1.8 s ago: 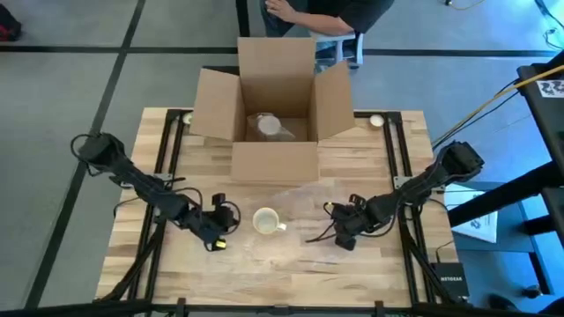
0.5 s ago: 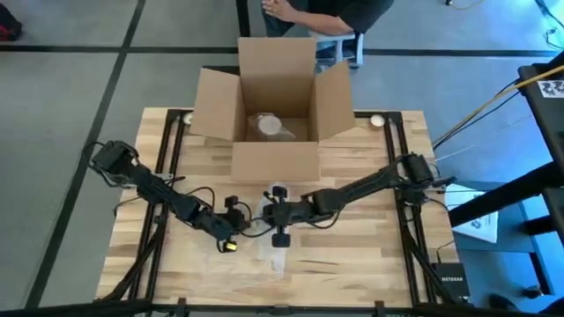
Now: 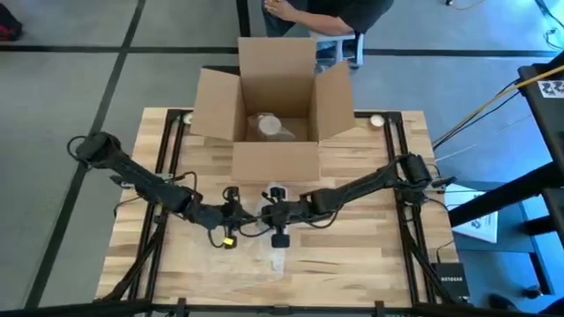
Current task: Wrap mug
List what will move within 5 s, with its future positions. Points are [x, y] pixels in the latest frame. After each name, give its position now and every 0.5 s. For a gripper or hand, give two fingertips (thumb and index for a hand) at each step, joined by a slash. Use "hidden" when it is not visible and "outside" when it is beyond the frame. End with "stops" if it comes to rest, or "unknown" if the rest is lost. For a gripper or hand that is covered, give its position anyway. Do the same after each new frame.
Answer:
clear bubble wrap sheet: [238, 232] [239, 232] [240, 232] [239, 232] [238, 232] [238, 232] [238, 232] [238, 232] [240, 232] [246, 232] [252, 232]
left gripper: [257, 217]/[256, 221] [265, 217]/[264, 220] [265, 218]/[264, 221] [265, 218]/[264, 221] [265, 218]/[264, 221] [224, 228]/[221, 235] [193, 230]/[188, 244] [189, 229]/[188, 241] [206, 224]/[205, 228] [231, 217]/[230, 220] [250, 219]/[249, 222]
right gripper: [260, 217]/[260, 220] [259, 213]/[260, 222] [274, 217]/[277, 234] [263, 213]/[264, 230] [257, 217]/[258, 225] stops

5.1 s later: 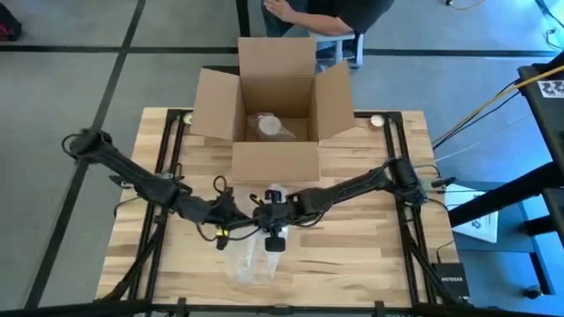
left gripper: [254, 219]/[253, 223] [245, 216]/[244, 219] [245, 216]/[244, 219] [245, 217]/[244, 220] stops
right gripper: [256, 217]/[256, 223] [251, 210]/[250, 220] [245, 210]/[244, 221] [245, 214]/[245, 223] [246, 218]/[246, 225] [245, 221]/[245, 227] [244, 223]/[244, 229] [241, 222]/[242, 227] [245, 219]/[245, 226] [247, 220]/[247, 227] [242, 223]/[243, 229]

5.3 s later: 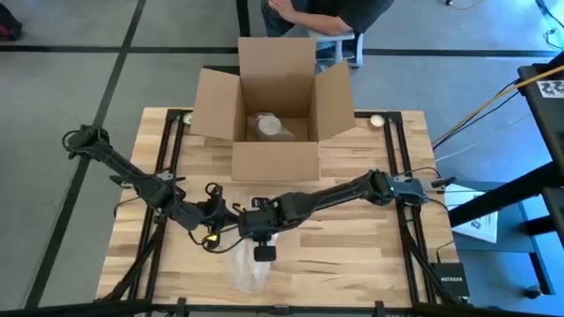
clear bubble wrap sheet: [253, 239] [252, 239] [252, 240] [254, 240] [253, 240] [253, 241] [252, 241] [252, 241] [253, 241] [256, 234] [259, 226]
left gripper: [241, 219]/[241, 222] [241, 220]/[241, 223] [241, 220]/[241, 223] [241, 220]/[241, 223] [241, 220]/[241, 223] [241, 220]/[240, 223] [241, 220]/[240, 223] [241, 220]/[240, 223] [241, 220]/[240, 223] [252, 223]/[251, 226] [264, 225]/[262, 229]
right gripper: [241, 223]/[242, 228] [246, 210]/[246, 216] [244, 223]/[245, 229] [241, 224]/[242, 229] [246, 217]/[246, 225] [242, 220]/[243, 226] [239, 222]/[239, 227] [238, 222]/[239, 227] [239, 221]/[240, 226] [247, 229]/[248, 234] [255, 238]/[257, 242]

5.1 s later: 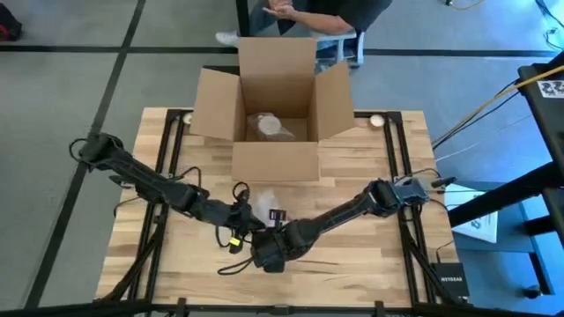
clear bubble wrap sheet: [259, 225] [260, 221] [259, 220] [254, 221] [247, 225] [246, 226] [248, 226] [254, 225] [259, 224] [258, 225] [256, 227]
left gripper: [266, 225]/[264, 230] [266, 228]/[264, 234] [260, 232]/[257, 238] [251, 220]/[248, 234] [226, 215]/[220, 229] [209, 215]/[202, 227] [225, 217]/[219, 228] [244, 217]/[240, 229] [258, 217]/[255, 229] [256, 217]/[253, 229] [251, 217]/[249, 229]
right gripper: [256, 240]/[258, 244] [256, 231]/[258, 235] [251, 225]/[252, 229] [250, 224]/[251, 229] [251, 225]/[252, 230] [251, 225]/[252, 230] [251, 225]/[252, 230] [250, 225]/[251, 229] [249, 224]/[249, 228] [244, 224]/[245, 230] [243, 225]/[244, 231]

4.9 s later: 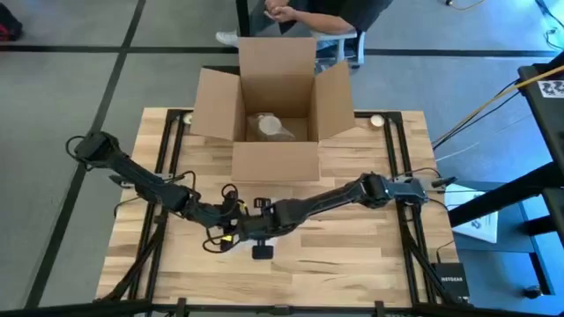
right gripper: [242, 225]/[243, 232] [244, 224]/[245, 231] [246, 224]/[247, 230] [247, 222]/[248, 229] [246, 220]/[246, 227] [244, 217]/[245, 226] [246, 217]/[247, 226] [249, 217]/[250, 226] [257, 218]/[258, 228] [266, 224]/[268, 233] [252, 222]/[253, 229]
hand on the left: [275, 4]/[270, 12] outside outside outside outside [335, 1]/[346, 5] [330, 2]/[341, 10] [323, 3]/[332, 13] [303, 2]/[306, 9] [279, 2]/[276, 7] [277, 3]/[272, 9]
hand on the right: [276, 9]/[265, 14] [273, 10]/[263, 16] [270, 12]/[261, 18] [268, 14]/[260, 21] [271, 17]/[267, 25] [274, 20]/[272, 28] [275, 20]/[273, 29] [276, 19]/[272, 28] [278, 7]/[269, 17] [283, 4]/[269, 7] [279, 6]/[269, 10]

